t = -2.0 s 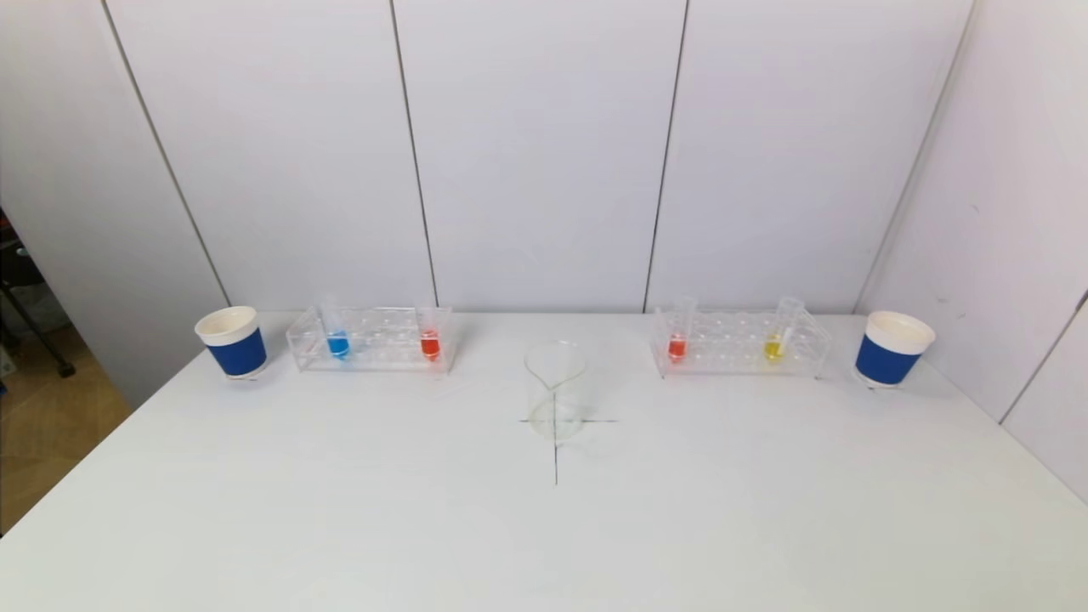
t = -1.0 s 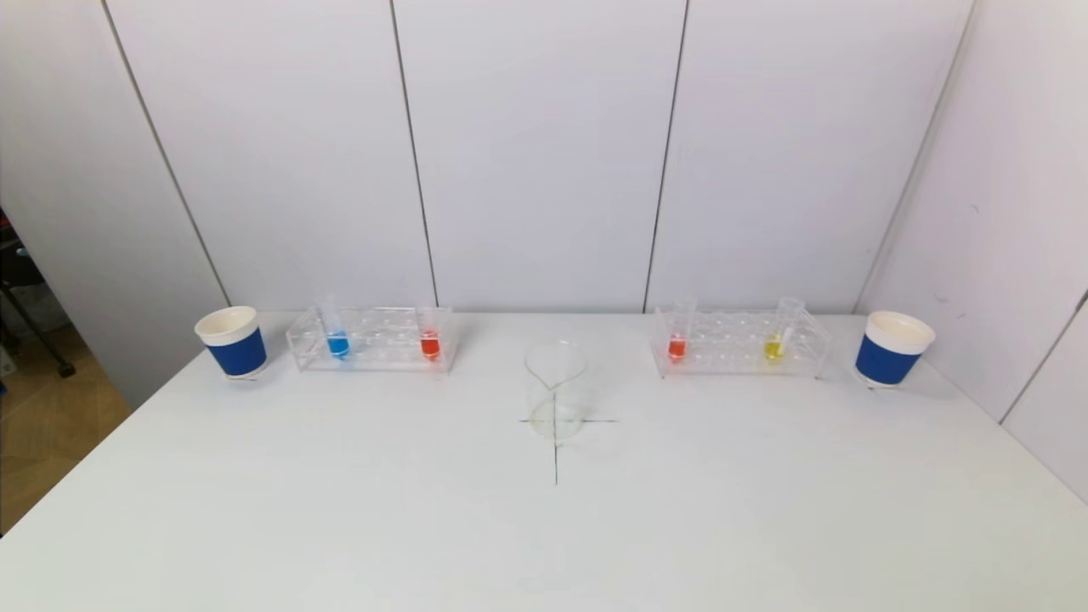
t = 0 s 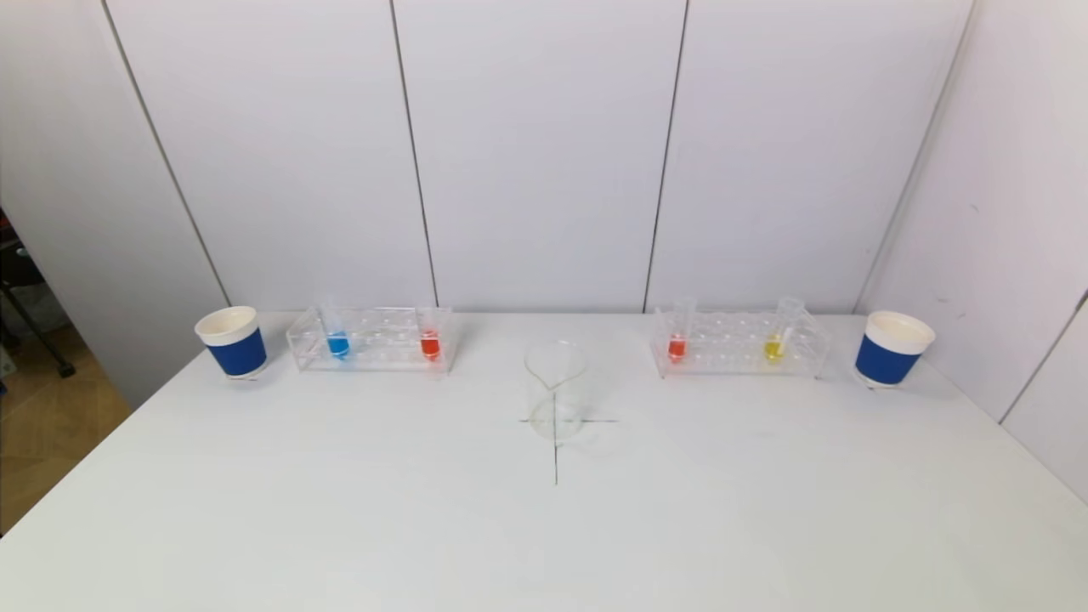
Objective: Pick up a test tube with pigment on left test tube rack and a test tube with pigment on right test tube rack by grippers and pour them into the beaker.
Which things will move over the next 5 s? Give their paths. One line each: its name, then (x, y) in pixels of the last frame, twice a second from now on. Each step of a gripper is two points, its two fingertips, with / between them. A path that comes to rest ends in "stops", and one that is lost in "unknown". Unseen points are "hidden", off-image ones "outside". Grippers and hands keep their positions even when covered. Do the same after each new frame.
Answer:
robot's right gripper: outside outside (889, 237)/(985, 235) (808, 267)/(884, 266) (779, 302)/(849, 301) (778, 310)/(847, 311) (770, 323)/(836, 325) (768, 320)/(834, 323) (769, 308)/(836, 312) (768, 302)/(835, 307) (765, 301)/(831, 305)

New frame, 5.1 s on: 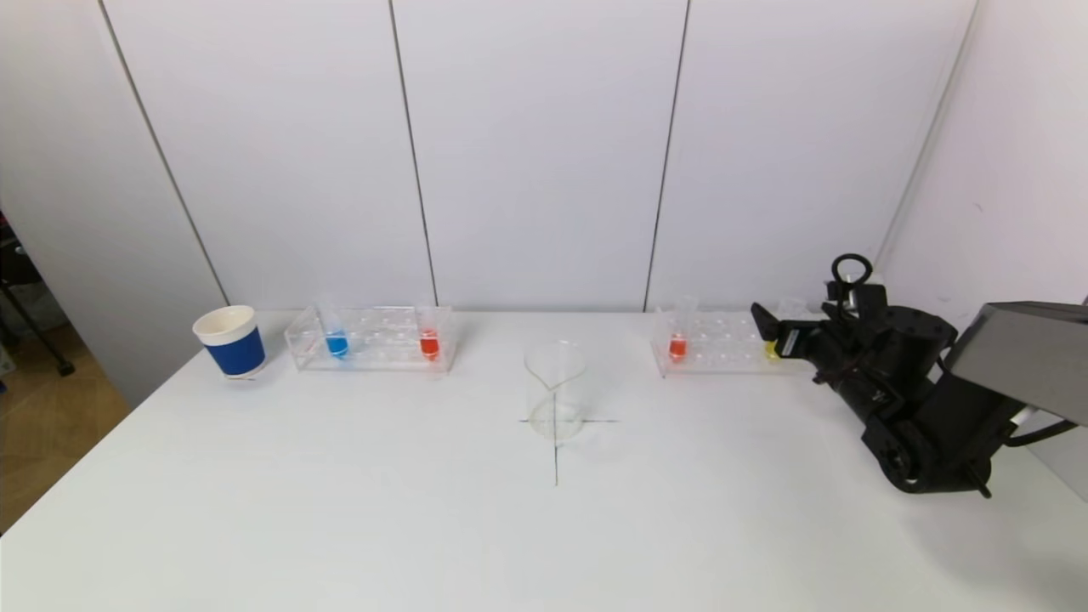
test tube with yellow pigment: (782, 330) (782, 330) (782, 330) (782, 330) (782, 330) (784, 330) (784, 329) (789, 321) (798, 305) (809, 286) (812, 252)
robot's right gripper: (765, 301)/(830, 305) (764, 301)/(829, 305) (763, 302)/(828, 306) (763, 302)/(829, 307) (777, 301)/(821, 305) (791, 302)/(807, 304) (791, 302)/(807, 303) (797, 294)/(813, 295) (807, 275)/(823, 276) (814, 255)/(832, 257) (818, 216)/(836, 217)

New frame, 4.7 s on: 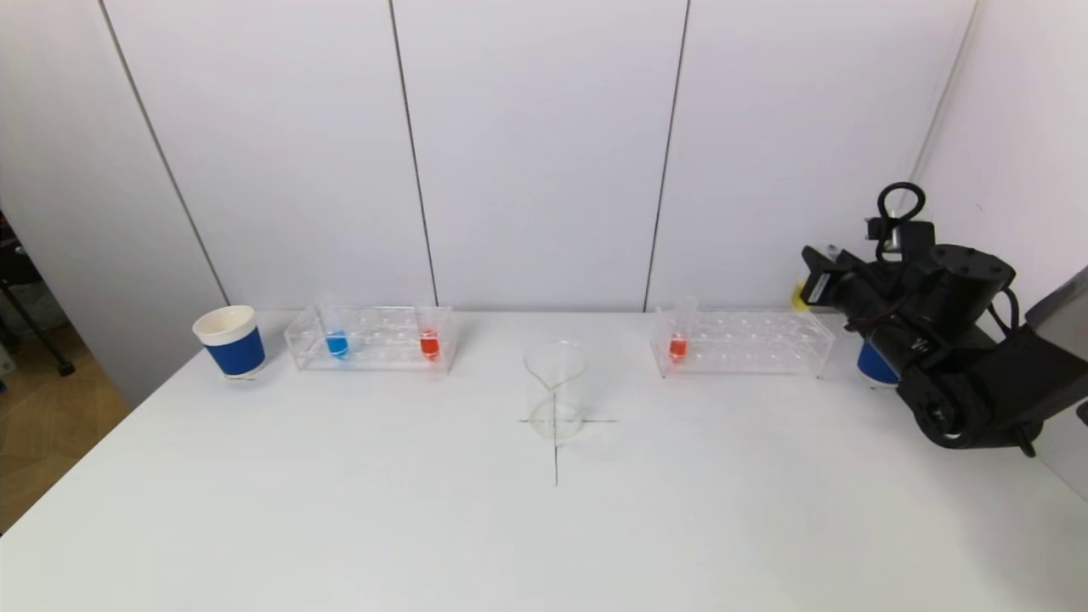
test tube with yellow pigment: (813, 279) (811, 239) (800, 199) (741, 189) (688, 220) (641, 250) (609, 273) (595, 277) (595, 274) (595, 276) (591, 290)
robot's right gripper: (818, 245)/(836, 247) (815, 200)/(833, 200) (798, 160)/(817, 156) (734, 154)/(752, 146) (672, 185)/(687, 172) (623, 238)/(636, 223) (592, 256)/(603, 240) (574, 269)/(582, 253) (572, 266)/(580, 248) (572, 266)/(580, 248) (573, 286)/(581, 268)

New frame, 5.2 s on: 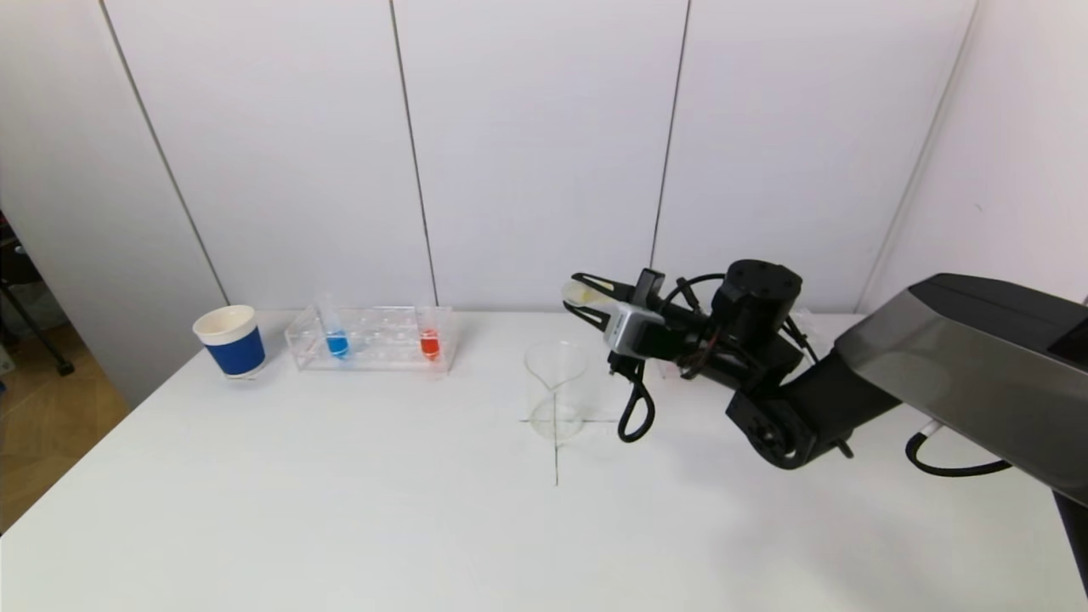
robot's right gripper: (572, 290)/(579, 272) (570, 298)/(577, 280) (571, 299)/(577, 281) (572, 301)/(578, 283) (567, 307)/(571, 289) (568, 311)/(571, 293) (568, 319)/(570, 302) (570, 320)/(570, 303) stops

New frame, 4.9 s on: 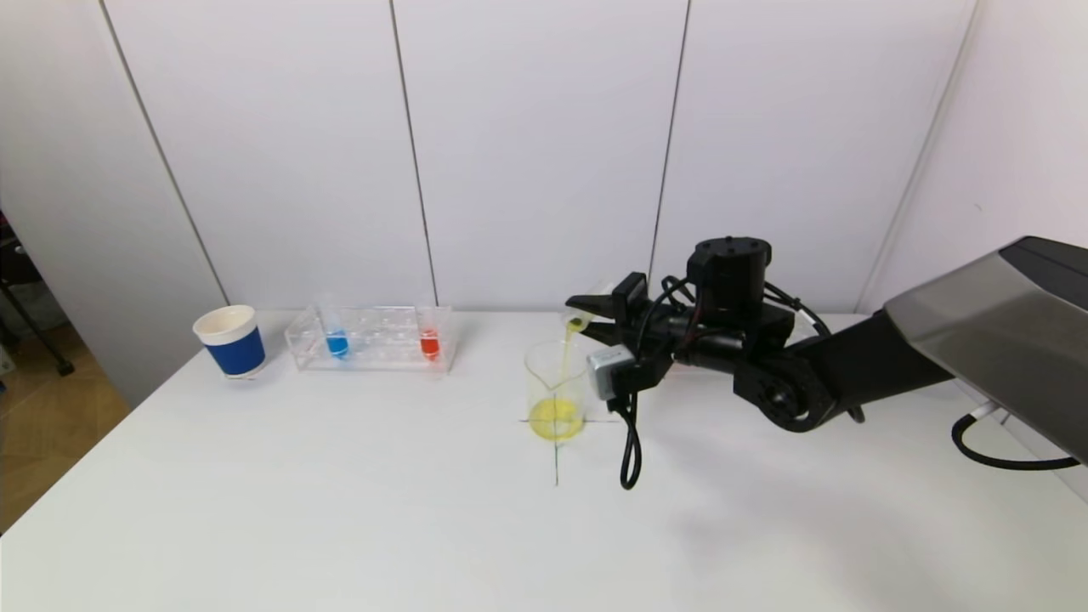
test tube with yellow pigment: (592, 309) (594, 312) (596, 311) (597, 307) (591, 305) (588, 301) (590, 298) (599, 288) (614, 261) (630, 242) (679, 213)
robot's right gripper: (575, 313)/(573, 296) (577, 316)/(574, 300) (582, 317)/(578, 302) (583, 316)/(577, 301) (576, 315)/(569, 301) (575, 309)/(567, 297) (574, 307)/(566, 294) (581, 298)/(578, 281) (599, 255)/(602, 235) (603, 224)/(613, 206) (636, 180)/(652, 171)

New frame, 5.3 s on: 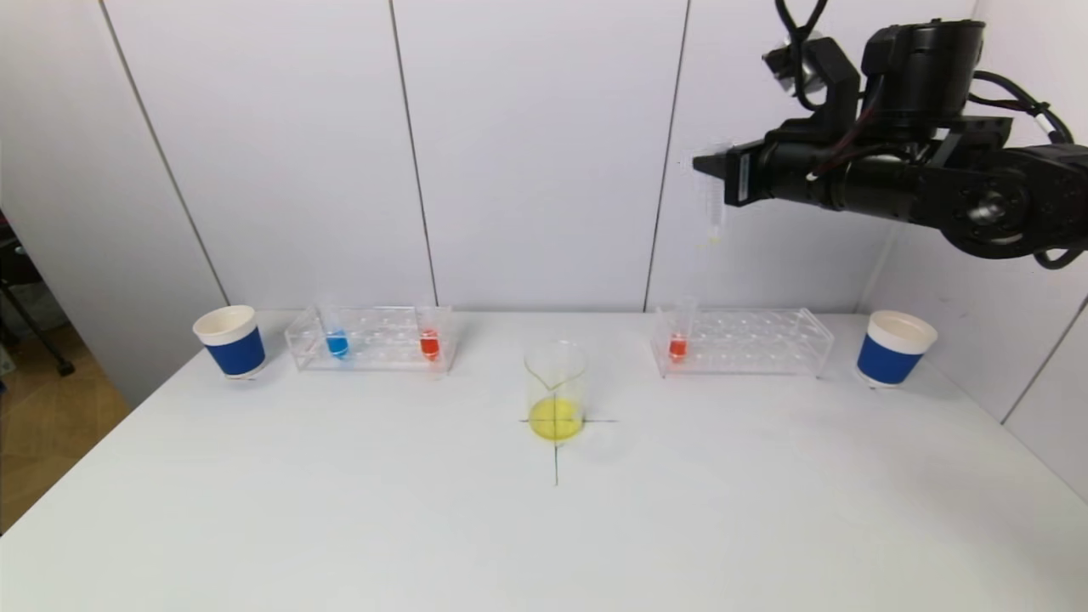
test tube with yellow pigment: (712, 194) (818, 192) (913, 194) (938, 225) (930, 252) (921, 279) (915, 296) (910, 306) (908, 314) stops
robot's right gripper: (703, 150)/(720, 146) (820, 147)/(838, 146) (915, 155)/(934, 157) (937, 191)/(955, 193) (923, 221)/(940, 224) (915, 247)/(932, 250) (913, 263)/(930, 265) (910, 274)/(927, 276) (907, 282)/(924, 284) stops

